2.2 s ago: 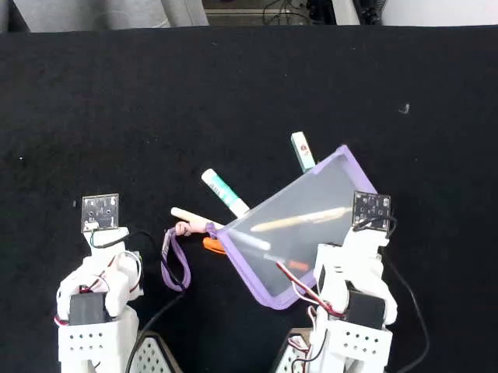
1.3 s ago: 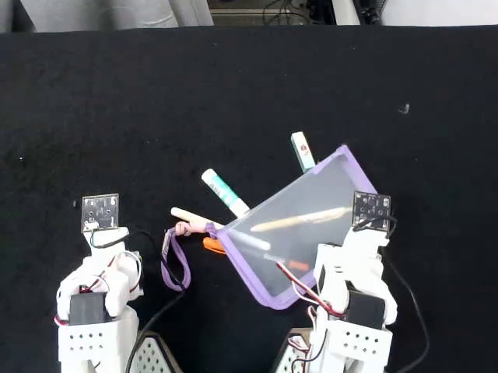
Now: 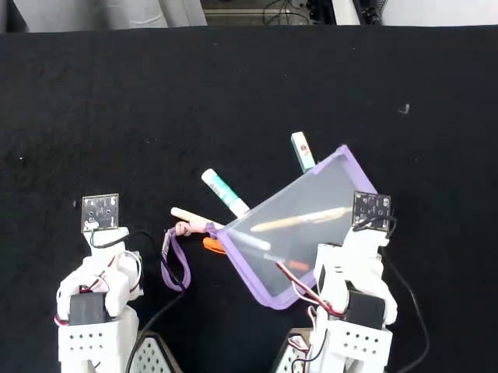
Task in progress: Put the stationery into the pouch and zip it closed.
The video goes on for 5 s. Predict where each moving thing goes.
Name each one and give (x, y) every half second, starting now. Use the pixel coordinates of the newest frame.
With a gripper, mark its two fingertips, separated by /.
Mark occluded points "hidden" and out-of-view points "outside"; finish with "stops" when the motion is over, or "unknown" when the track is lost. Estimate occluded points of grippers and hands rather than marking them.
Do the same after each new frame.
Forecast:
left gripper: (104, 242)/(114, 242) (104, 242)/(114, 242) (104, 242)/(114, 242) (104, 242)/(114, 242) (104, 242)/(114, 242) (104, 242)/(114, 242) (47, 237)/(56, 232) (4, 237)/(11, 229) (1, 249)/(6, 241) (2, 250)/(8, 242) (3, 250)/(10, 243)
right gripper: (341, 244)/(350, 246) (341, 244)/(350, 246) (341, 244)/(350, 246) (341, 233)/(350, 235) (327, 204)/(336, 204) (298, 201)/(307, 200) (263, 206)/(282, 191) (230, 217)/(253, 192) (199, 235)/(214, 211) (196, 222)/(207, 204) (192, 208)/(200, 196)

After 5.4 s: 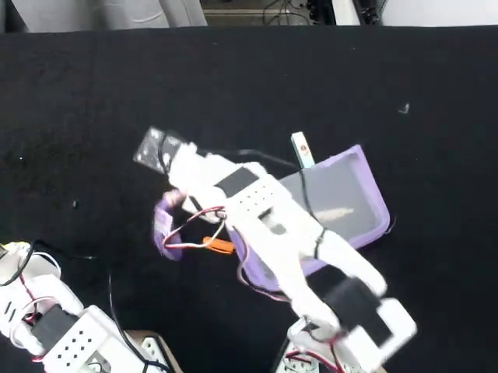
purple mesh zipper pouch: (307, 218) (305, 211) (322, 217) (331, 223) (331, 226) (331, 227) stops
yellow pen: (302, 219) hidden (306, 219) (314, 218) stops
left gripper: (4, 251)/(11, 244) (17, 253)/(26, 247) stops
right gripper: (189, 197)/(195, 190) (187, 167)/(192, 160) (202, 181)/(207, 174) (215, 190)/(221, 183) (219, 195)/(228, 186) (229, 200)/(242, 190) (238, 206)/(255, 194) (240, 209)/(259, 197) (239, 214)/(257, 203) (241, 214)/(255, 206) (244, 213)/(253, 208)

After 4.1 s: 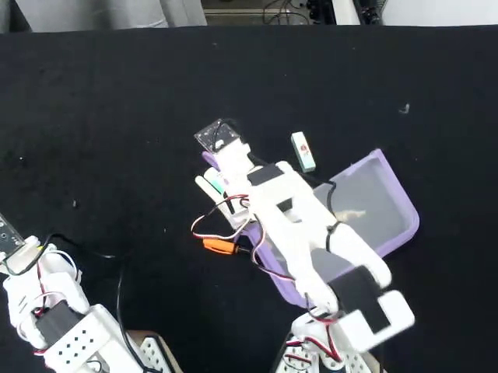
purple mesh zipper pouch: (331, 228) (332, 229) (333, 230) (333, 231) (333, 230) (332, 225) (316, 216) (301, 218) (297, 217) (279, 203) (243, 184)
right gripper: (239, 215)/(257, 204) (242, 214)/(254, 206) (244, 213)/(253, 208) (245, 215)/(253, 210) (244, 208)/(252, 203) (237, 184)/(246, 180) (222, 152)/(230, 146) (219, 150)/(228, 144) (230, 152)/(238, 144) (212, 118)/(221, 111) (183, 63)/(192, 56)

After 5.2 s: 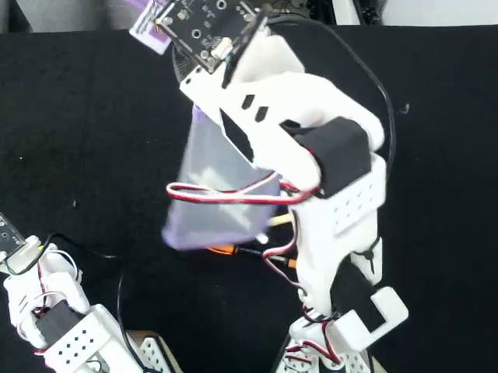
purple mesh zipper pouch: (230, 173) (185, 128) (246, 82) (235, 87) (243, 97) (268, 124) (258, 153) (245, 162) (246, 158) stops
left gripper: (20, 253)/(29, 247) (20, 253)/(29, 247) (20, 253)/(29, 247) (20, 253)/(29, 247) (20, 253)/(29, 247) (20, 253)/(29, 247) (20, 253)/(29, 247) (30, 249)/(38, 243) (76, 224)/(86, 221) (101, 193)/(138, 191) (107, 182)/(172, 194)
right gripper: (177, 46)/(187, 39) (185, 20)/(195, 13) outside (219, 5)/(229, 1) (247, 43)/(257, 37) (277, 86)/(286, 81) (243, 160)/(251, 152) (195, 181)/(202, 173) (191, 171)/(198, 162) (191, 155)/(198, 148) (191, 148)/(198, 140)

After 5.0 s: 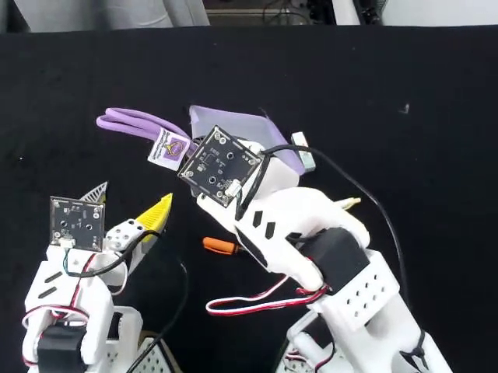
purple mesh zipper pouch: (243, 156) (243, 156) (242, 156) (242, 155) (241, 151) (240, 147) (235, 144) (220, 142) (215, 141) (225, 144) (238, 147)
left gripper: (107, 182)/(172, 194) (140, 179)/(200, 206) (142, 171)/(197, 196) (145, 162)/(195, 186) (163, 167)/(193, 184) (178, 175)/(191, 183) (178, 173)/(185, 177) (159, 165)/(166, 168) (149, 163)/(155, 166) (151, 165)/(168, 171) (157, 168)/(191, 178)
right gripper: (191, 148)/(198, 140) (191, 148)/(198, 140) (191, 148)/(198, 141) (191, 149)/(198, 141) (193, 152)/(200, 145) (196, 159)/(203, 151) (205, 166)/(212, 159) (239, 162)/(246, 154) (269, 160)/(276, 152) (287, 161)/(295, 153) (299, 158)/(306, 150)

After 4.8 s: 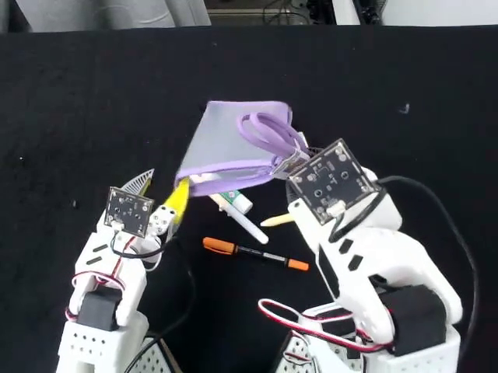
purple mesh zipper pouch: (237, 146) (241, 148) (246, 149) (252, 147) (252, 145) (214, 133) (161, 117) (96, 111) (66, 137) (56, 143) (56, 143)
left gripper: (154, 169)/(188, 177) (162, 167)/(196, 178) (170, 165)/(204, 179) (179, 162)/(213, 175) (194, 154)/(207, 158) (164, 134)/(172, 137) (116, 115)/(125, 118) (52, 116)/(61, 118) (27, 150)/(36, 151) (22, 171)/(30, 169) (22, 171)/(30, 169)
right gripper: (298, 158)/(306, 150) (299, 157)/(307, 150) (301, 157)/(309, 149) (302, 157)/(310, 149) (299, 159)/(317, 143) (291, 164)/(330, 131) (282, 175)/(334, 127) (275, 203)/(304, 156) (276, 214)/(291, 166) (286, 227)/(298, 190) (289, 225)/(296, 202)

